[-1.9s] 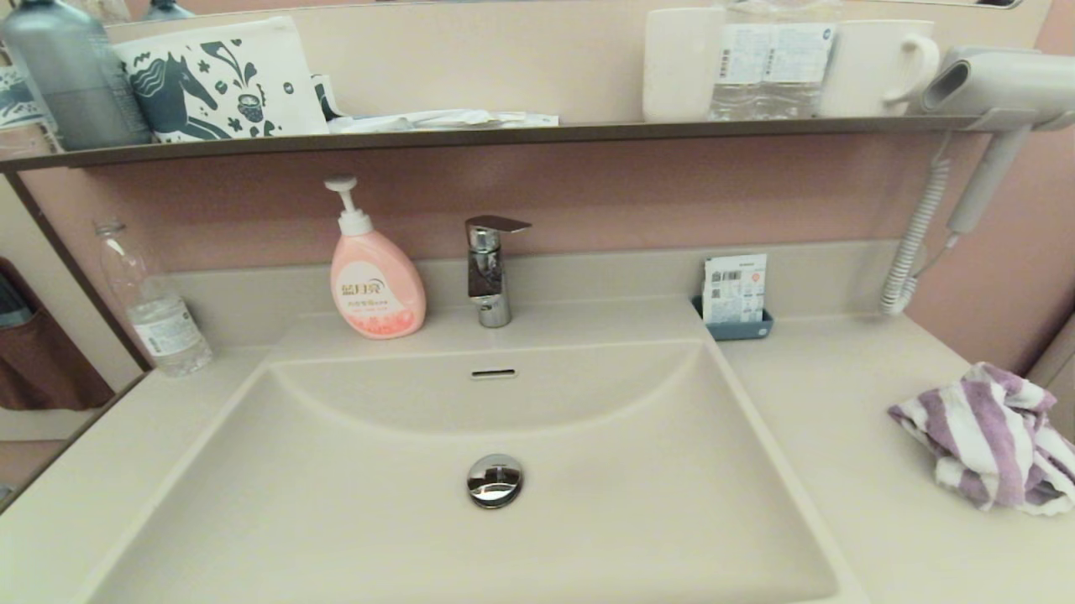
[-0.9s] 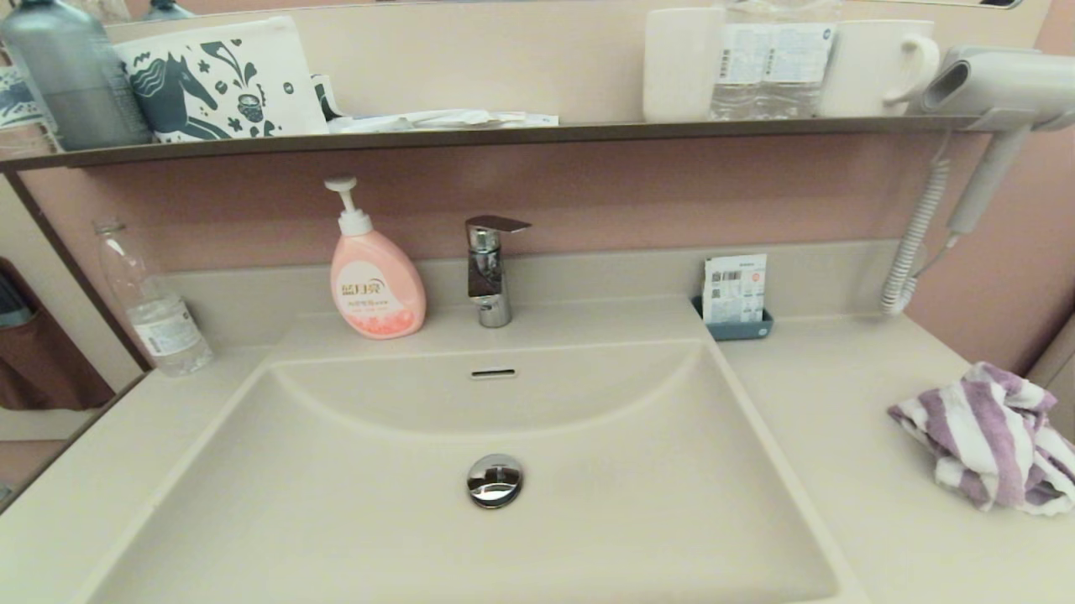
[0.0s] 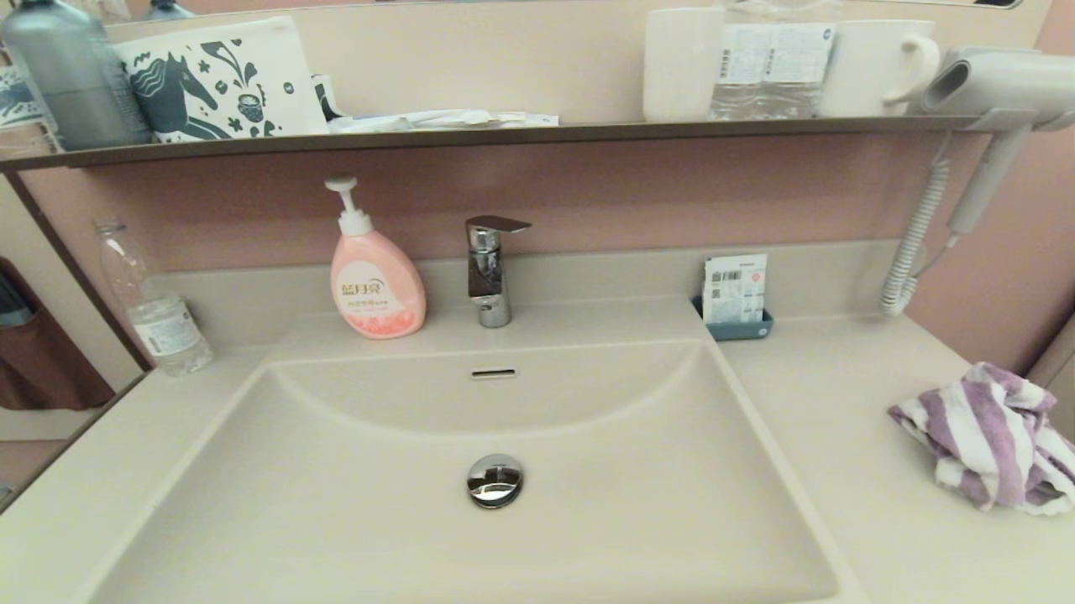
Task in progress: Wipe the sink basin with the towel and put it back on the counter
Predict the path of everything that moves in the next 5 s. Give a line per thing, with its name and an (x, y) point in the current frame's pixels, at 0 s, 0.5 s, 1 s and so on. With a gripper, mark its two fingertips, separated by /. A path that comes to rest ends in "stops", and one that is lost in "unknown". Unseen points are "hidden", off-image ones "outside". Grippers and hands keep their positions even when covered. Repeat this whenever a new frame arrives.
robot's left gripper: outside (6, 591)/(8, 592) (124, 401)/(126, 402) (347, 284)/(349, 284) (466, 269)/(468, 270) (510, 248)/(512, 248) (534, 253)/(536, 254) (541, 236)/(542, 236) (535, 223)/(536, 223) (550, 231)/(552, 232) (528, 233)/(530, 233)

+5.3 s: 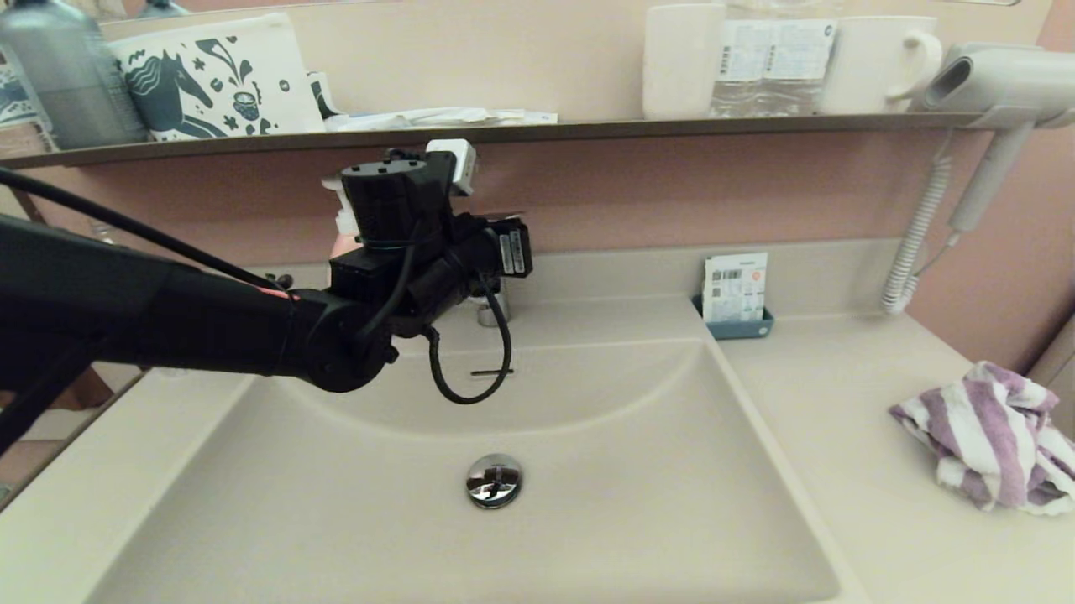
robot's left gripper: (521, 220)/(522, 220) (514, 201)/(515, 201) (511, 232)/(512, 232) (470, 205)/(471, 205) (471, 164)/(473, 164) (500, 180)/(501, 180) (513, 197)/(514, 197) (521, 221)/(522, 221) (497, 213)/(498, 213) (375, 235)/(377, 235) (135, 260)/(138, 260)

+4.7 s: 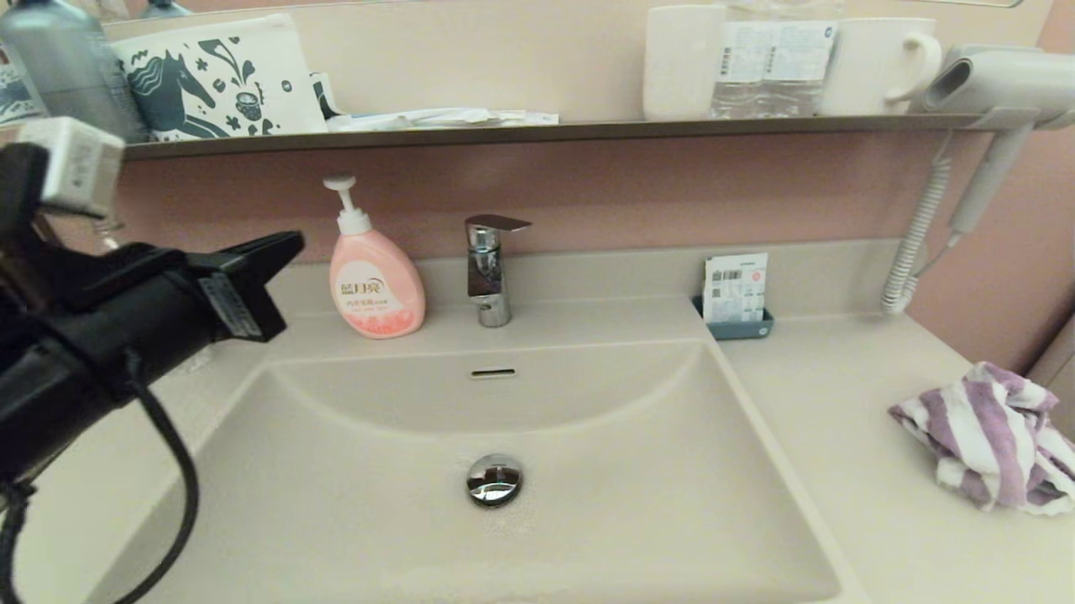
robot's left gripper: (307, 239)/(308, 239) outside outside outside outside outside stops

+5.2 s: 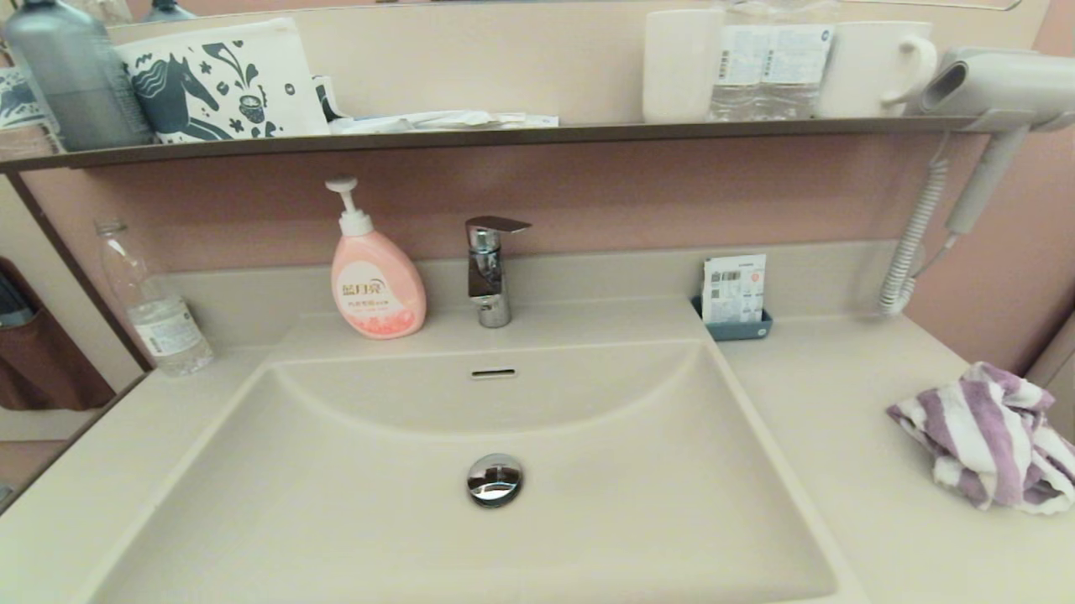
purple and white striped towel: (991, 438) (991, 438) (991, 438) (991, 438) (991, 438) (991, 438) (992, 441) (997, 446) (1008, 453) (1023, 468) (1011, 404)
robot's right gripper: outside outside outside (985, 375)/(1061, 386) (939, 388)/(1041, 396) (967, 392)/outside (948, 410)/(1053, 420) (976, 435)/(1065, 446) (1008, 448)/(1050, 458) (1056, 461)/(1067, 464) outside

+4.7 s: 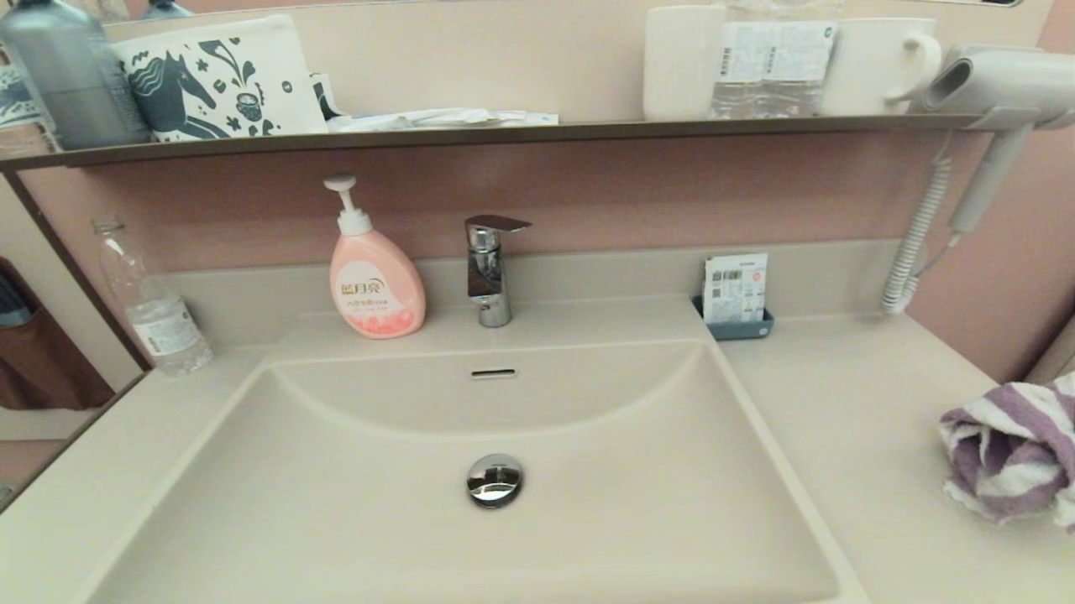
purple and white striped towel: (1030, 450) (996, 364) (879, 369) (722, 418) (670, 483) (639, 548) (517, 560) (437, 549) (408, 511) (422, 473) (471, 464)
robot's right gripper: (1071, 426)/outside (1070, 281)/outside (1010, 254)/(1014, 264) (709, 353)/(722, 356) (639, 465)/(651, 464) (618, 551)/(631, 549) (493, 581)/(506, 578) (406, 551)/(418, 547) (371, 492)/(382, 489) (421, 444)/(431, 441) (511, 438)/(512, 438)

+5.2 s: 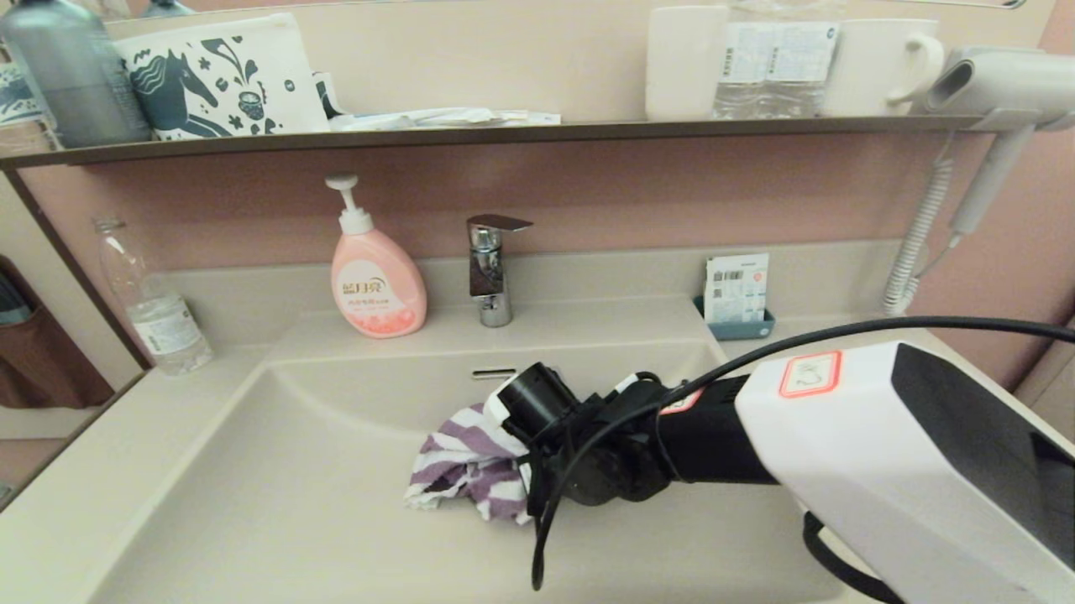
purple and white striped towel: (495, 465) (601, 490) (583, 532) (503, 532) (450, 499) (468, 469) (519, 460) (564, 467) (609, 511) (583, 540) (569, 532)
robot's right gripper: (551, 456)/(552, 455) (667, 495)/(668, 495) (636, 576)/(637, 575) (484, 572)/(486, 571) (388, 507)/(389, 507) (432, 438)/(433, 437) (498, 410)/(499, 410) (549, 425)/(550, 425) (586, 486)/(587, 485) (514, 522)/(515, 521) (573, 440)/(575, 440)

